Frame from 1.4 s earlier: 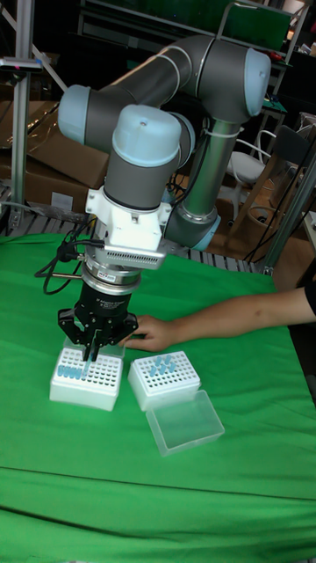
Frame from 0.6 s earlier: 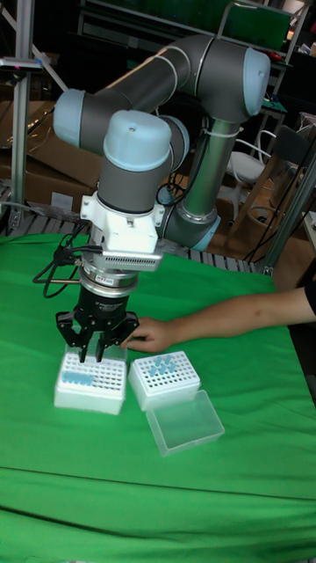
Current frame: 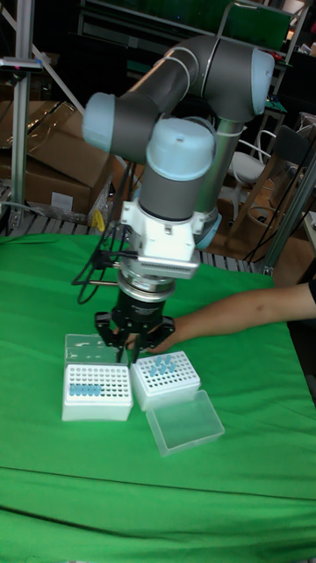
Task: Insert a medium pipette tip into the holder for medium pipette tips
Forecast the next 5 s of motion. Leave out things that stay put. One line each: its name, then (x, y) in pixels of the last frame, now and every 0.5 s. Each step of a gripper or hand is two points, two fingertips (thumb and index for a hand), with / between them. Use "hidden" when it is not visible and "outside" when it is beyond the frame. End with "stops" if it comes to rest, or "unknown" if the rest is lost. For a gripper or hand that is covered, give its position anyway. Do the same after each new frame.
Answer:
blue pipette tip: (153, 372) (153, 372) (154, 372) (154, 372) (153, 372) (153, 371) (153, 371) (154, 370) (155, 365) (155, 360) (148, 359)
blue pipette tip: (158, 361) (158, 362) (158, 362) (157, 362) (157, 361) (156, 360) (156, 360) (156, 360) (156, 360) (156, 361) (159, 368)
black two-finger gripper: (118, 362)/(134, 363) (129, 366)/(145, 367) (140, 369)/(155, 370) (147, 371)/(161, 373) (147, 372)/(160, 374) (147, 373)/(158, 374) (148, 373)/(157, 374) (150, 373)/(157, 374) (151, 366)/(159, 367) (152, 357)/(160, 359) (146, 355)/(154, 356)
human hand: (128, 347)/(116, 340) (145, 349)/(133, 344) (163, 350)/(151, 348) (173, 350)/(161, 350) (173, 350)/(160, 349) (172, 349)/(160, 348) (173, 349)/(160, 348) (173, 349)/(160, 348) (173, 348)/(161, 348) (174, 348)/(162, 348) (179, 359)/(165, 356)

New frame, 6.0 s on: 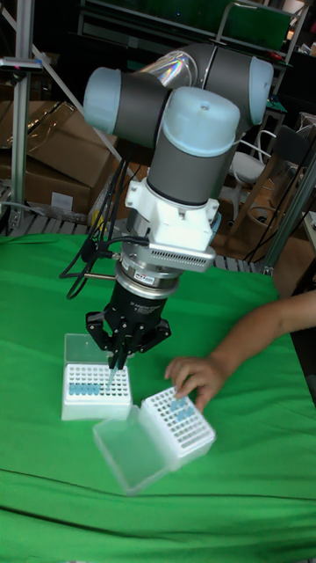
white pipette tip holder with clear lid: (154, 438) (148, 440) (142, 441) (137, 442) stops
blue pipette tip: (113, 375) (112, 373) (111, 372) (109, 371) (108, 372) (106, 372) (107, 372) (107, 371) (105, 374) (103, 380) (100, 386)
blue pipette tip: (183, 402) (179, 406) (175, 411) (172, 414) stops
blue pipette tip: (174, 406) (169, 409) (165, 412) (161, 415) stops
black two-finger gripper: (112, 369)/(120, 370) (110, 367)/(119, 368) (108, 366)/(117, 367) (107, 365)/(115, 366) (105, 365)/(113, 366) (104, 366)/(112, 366) (104, 365)/(113, 366) (105, 365)/(113, 366) (103, 367)/(112, 367) (100, 369)/(111, 370) (96, 372)/(109, 372)
human hand: (198, 413)/(177, 397) (190, 406)/(174, 396) (181, 399)/(171, 395) (176, 394)/(171, 395) (184, 394)/(180, 396) (191, 395)/(187, 398) (193, 396)/(188, 399) stops

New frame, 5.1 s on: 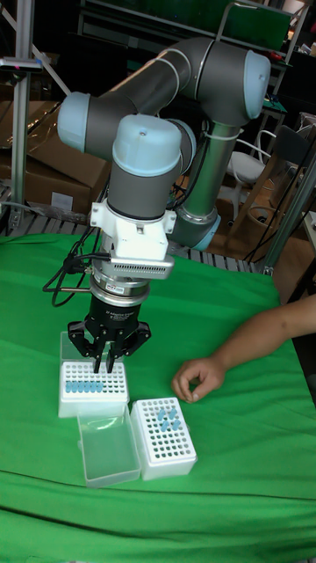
white pipette tip holder with clear lid: (93, 376) (93, 376) (93, 376) (93, 376) (93, 376) (93, 376) (93, 376) (92, 375) (90, 373) (88, 372) (86, 371)
white pipette tip holder with clear lid: (137, 442) (137, 442) (137, 442) (137, 442) (137, 442) (137, 442) (137, 442) (136, 441) (135, 438) (135, 436) (134, 433)
blue pipette tip: (93, 387) (93, 387) (93, 387) (93, 387) (93, 387) (93, 387) (93, 387) (93, 386) (91, 385) (88, 384) (85, 382)
blue pipette tip: (99, 387) (99, 387) (99, 387) (99, 387) (99, 387) (99, 387) (99, 387) (99, 386) (97, 385) (94, 384) (91, 383)
blue pipette tip: (172, 414) (172, 414) (172, 414) (172, 414) (172, 414) (173, 414) (173, 414) (171, 407) (167, 395) (162, 381) (157, 367)
blue pipette tip: (161, 415) (161, 415) (161, 415) (161, 415) (161, 415) (161, 415) (161, 415) (159, 410) (157, 407) (155, 404) (153, 401)
black two-finger gripper: (96, 373)/(109, 373) (118, 379)/(132, 379) (146, 386)/(160, 387) (161, 398)/(175, 399) (169, 407)/(183, 410) (169, 413)/(181, 416) (168, 418)/(177, 420) (167, 410)/(175, 412) (163, 395)/(171, 397) (159, 379)/(167, 380) (155, 362)/(163, 364)

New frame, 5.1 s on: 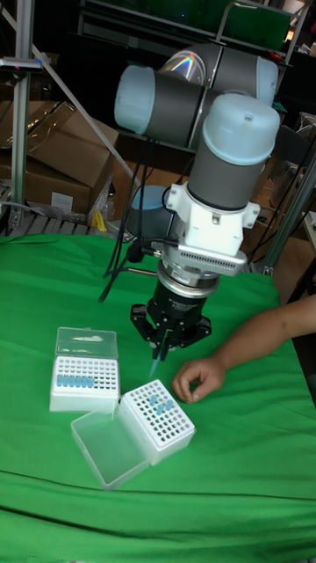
white pipette tip holder with clear lid: (134, 433) (138, 429) (142, 426) (144, 423) (146, 420) stops
blue pipette tip: (90, 382) (90, 382) (90, 382) (91, 379) (92, 376) (92, 379) (91, 382) stops
blue pipette tip: (156, 364) (134, 366) (113, 368) (107, 370) (101, 373) (99, 378) (98, 382) stops
blue pipette tip: (153, 400) (155, 395) (157, 389) (155, 385) (154, 381) stops
black two-finger gripper: (155, 359)/(162, 361) (132, 361)/(140, 362) (110, 363)/(118, 364) (104, 365)/(112, 366) (99, 368)/(107, 369) (97, 368)/(108, 369) (96, 369)/(109, 370) (116, 372)/(128, 373) (136, 376)/(148, 377) (148, 378)/(160, 380) (148, 380)/(160, 381)
human hand: (195, 398)/(190, 401) (195, 396)/(191, 402) (195, 393)/(191, 404) (194, 386)/(188, 395) (193, 379)/(184, 385) stops

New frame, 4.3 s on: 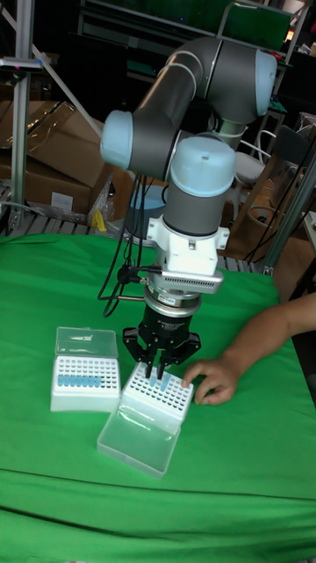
white pipette tip holder with clear lid: (146, 420) (146, 420) (146, 420) (145, 419) (143, 417) (141, 416) (144, 416) (147, 417) (151, 420) (154, 423) (158, 427)
blue pipette tip: (85, 381) (85, 381) (85, 381) (85, 381) (83, 379) (81, 376) stops
blue pipette tip: (91, 382) (91, 382) (91, 382) (91, 381) (89, 379) stops
blue pipette tip: (98, 382) (98, 382) (98, 382) (97, 381) (96, 379) (94, 377) stops
blue pipette tip: (154, 381) (154, 381) (154, 381) (153, 381) (153, 377) (152, 374) (148, 367) (144, 360) (133, 360) (120, 362) (108, 364)
black two-finger gripper: (148, 378)/(159, 379) (148, 379)/(160, 381) (148, 380)/(160, 382) (149, 381)/(160, 382) (149, 376)/(159, 378) (150, 372)/(157, 373) (146, 363)/(154, 364) (142, 354)/(150, 355) (131, 354)/(139, 355) (119, 356)/(127, 357) (106, 359)/(114, 359)
human hand: (193, 379)/(184, 386) (193, 379)/(184, 386) (193, 379)/(184, 386) (193, 379)/(184, 386) (192, 379)/(183, 385) (192, 379)/(182, 385) (194, 381)/(187, 389) (197, 382)/(193, 392) (178, 374)/(174, 378) (155, 364)/(149, 360) (132, 354)/(125, 342)

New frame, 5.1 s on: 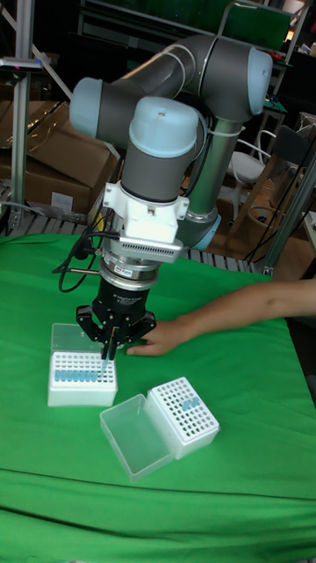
white pipette tip holder with clear lid: (82, 367) (85, 368) (87, 368) (90, 369) (94, 369) stops
white pipette tip holder with clear lid: (159, 427) (159, 427) (159, 427) (159, 427) (159, 427) (159, 430) (159, 435) (159, 441) stops
blue pipette tip: (105, 364) (104, 370) (103, 376) (102, 380) stops
black two-finger gripper: (103, 359)/(112, 360) (103, 362)/(113, 362) (102, 365)/(114, 365) (113, 369)/(127, 370) (142, 376)/(155, 378) (159, 382)/(171, 384) (167, 387)/(179, 389) (176, 392)/(186, 394) (176, 395)/(185, 397) (173, 397)/(182, 398) (172, 398)/(180, 400)
human hand: (127, 352)/(120, 338) (131, 354)/(125, 339) (136, 356)/(129, 340) (154, 368)/(149, 359) (192, 393)/(191, 406) (204, 402)/(206, 421) (199, 398)/(203, 415) (194, 395)/(200, 409) (193, 394)/(199, 408) stops

